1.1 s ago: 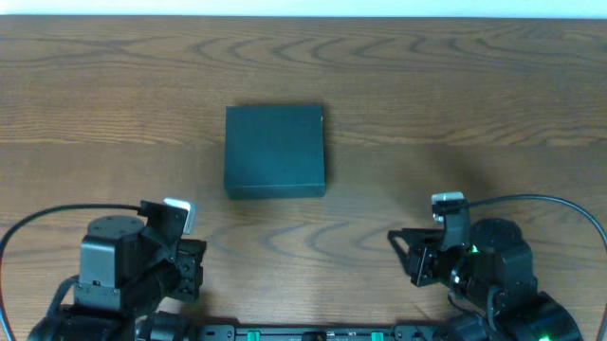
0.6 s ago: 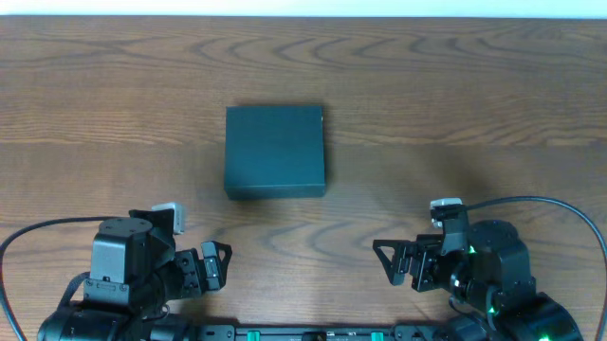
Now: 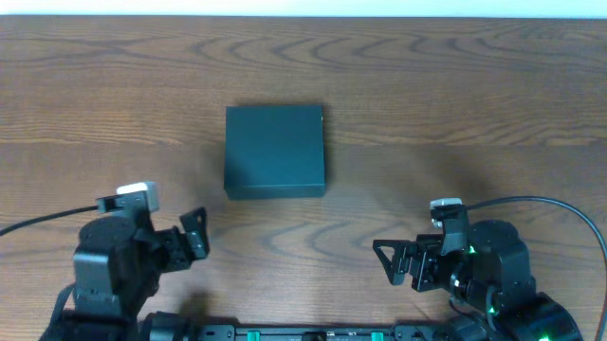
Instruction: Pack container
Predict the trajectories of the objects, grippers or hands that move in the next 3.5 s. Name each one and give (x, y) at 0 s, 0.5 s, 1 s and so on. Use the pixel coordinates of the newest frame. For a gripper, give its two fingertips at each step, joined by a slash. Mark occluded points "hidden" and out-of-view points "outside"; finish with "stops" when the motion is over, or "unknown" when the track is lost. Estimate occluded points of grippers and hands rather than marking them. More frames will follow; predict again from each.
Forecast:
left gripper: (203, 207)/(206, 250) (176, 212)/(191, 253) (179, 213)/(196, 252) stops
right gripper: (373, 243)/(392, 283) (373, 243)/(392, 283) (376, 241)/(394, 282) (382, 237)/(397, 280) (388, 233)/(400, 278) (388, 239)/(397, 284) (383, 244)/(393, 288) (383, 244)/(393, 288)

